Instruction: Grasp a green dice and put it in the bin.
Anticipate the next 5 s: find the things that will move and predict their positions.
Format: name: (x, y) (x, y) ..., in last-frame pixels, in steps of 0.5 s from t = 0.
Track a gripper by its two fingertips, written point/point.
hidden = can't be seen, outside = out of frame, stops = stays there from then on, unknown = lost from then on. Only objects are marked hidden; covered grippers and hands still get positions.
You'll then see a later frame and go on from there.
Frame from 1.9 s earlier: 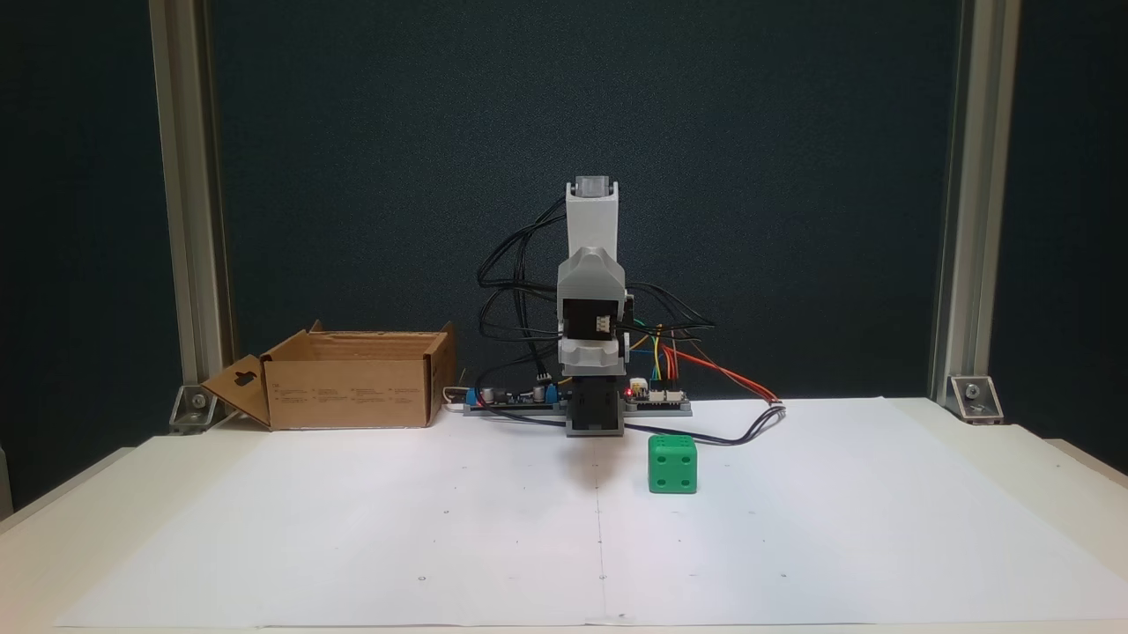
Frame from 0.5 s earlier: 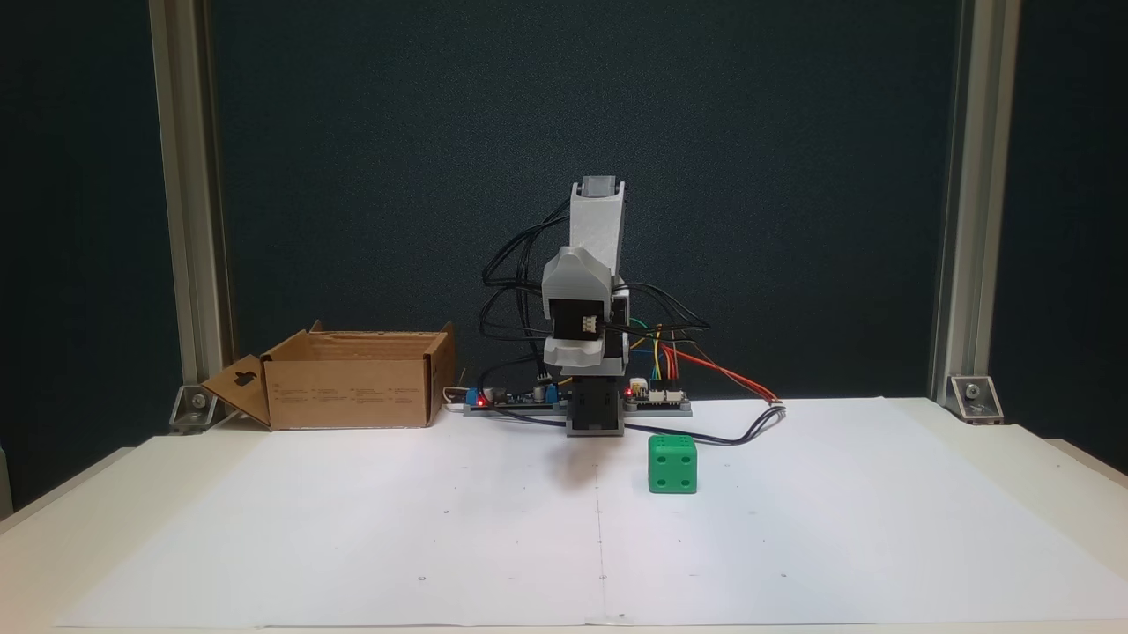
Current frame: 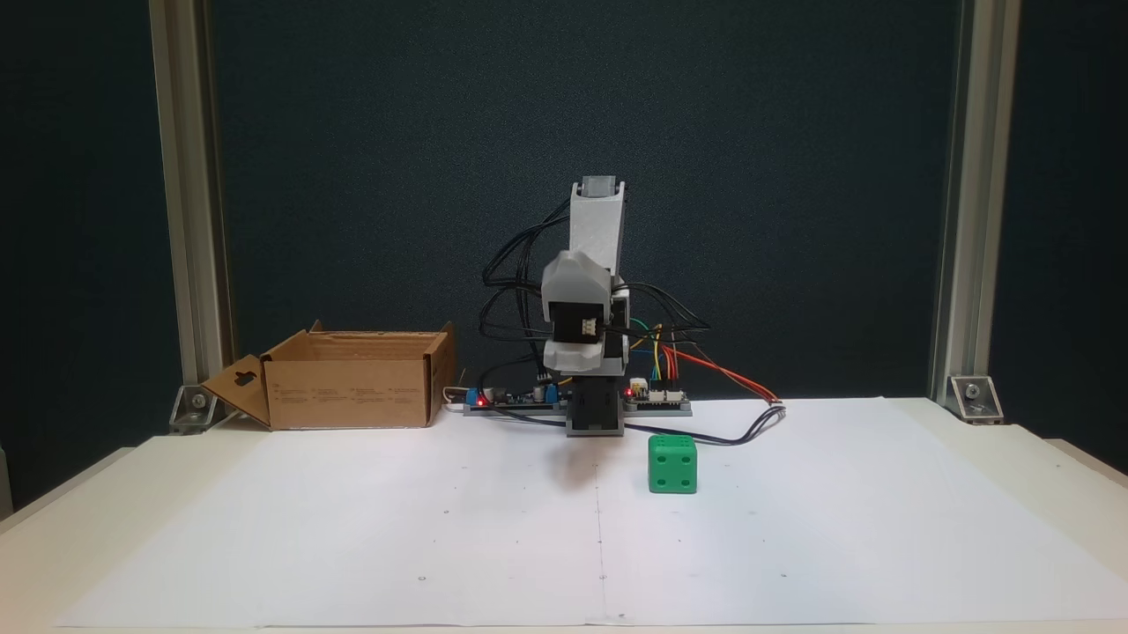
grey robot gripper: (569, 259)/(569, 356) (569, 444)/(569, 446) (590, 387)/(590, 388) (611, 330)/(610, 330) (634, 300)/(632, 300) (647, 312)/(644, 311) (648, 328)/(644, 325) (649, 368)/(645, 364) (659, 403)/(654, 397) (660, 424)/(653, 416) (658, 431)/(651, 422)

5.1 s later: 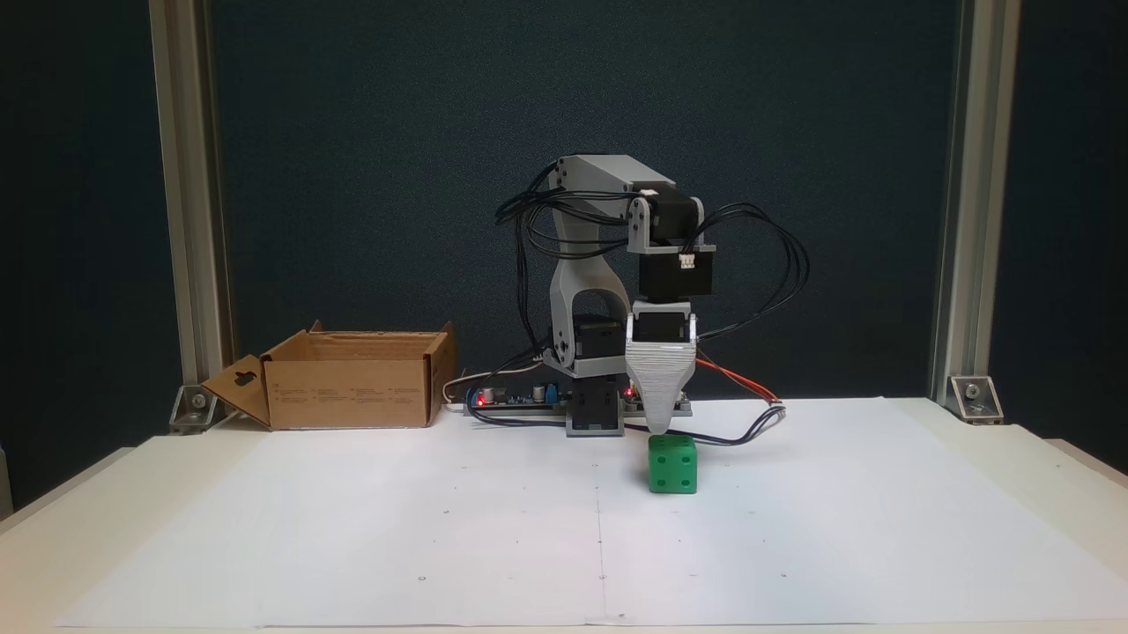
green dice: (671, 465) (671, 465) (671, 465) (671, 465) (671, 465) (671, 463) (670, 458) (613, 408) (543, 349) (472, 289) (416, 303)
grey robot gripper: (657, 432)/(650, 423) (654, 442)/(647, 431) (655, 460)/(647, 446) (656, 480)/(648, 462) (658, 496)/(650, 475) (663, 492)/(655, 474) (665, 483)/(657, 467) (600, 430)/(610, 418) (519, 368)/(551, 360) (439, 305)/(492, 301) (386, 316)/(439, 315)

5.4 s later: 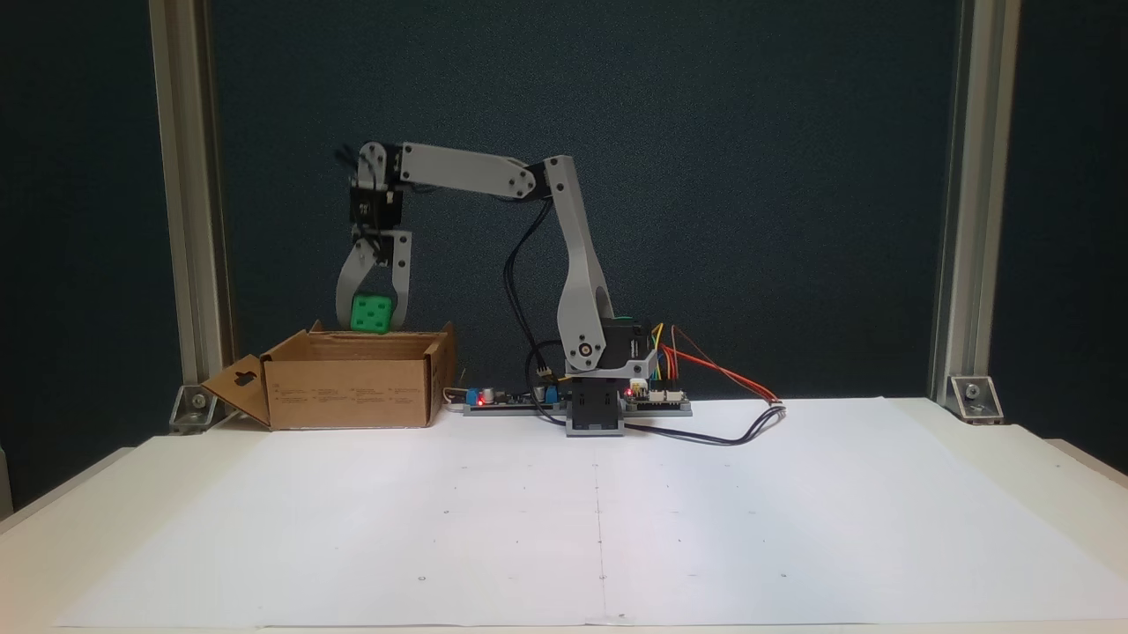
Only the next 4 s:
grey robot gripper: (344, 326)/(397, 326) (326, 309)/(381, 325) (287, 209)/(349, 265) (379, 173)/(430, 255) (557, 264)/(562, 343) (594, 299)/(590, 394) (596, 303)/(590, 410) (596, 279)/(592, 381) (596, 255)/(594, 352)

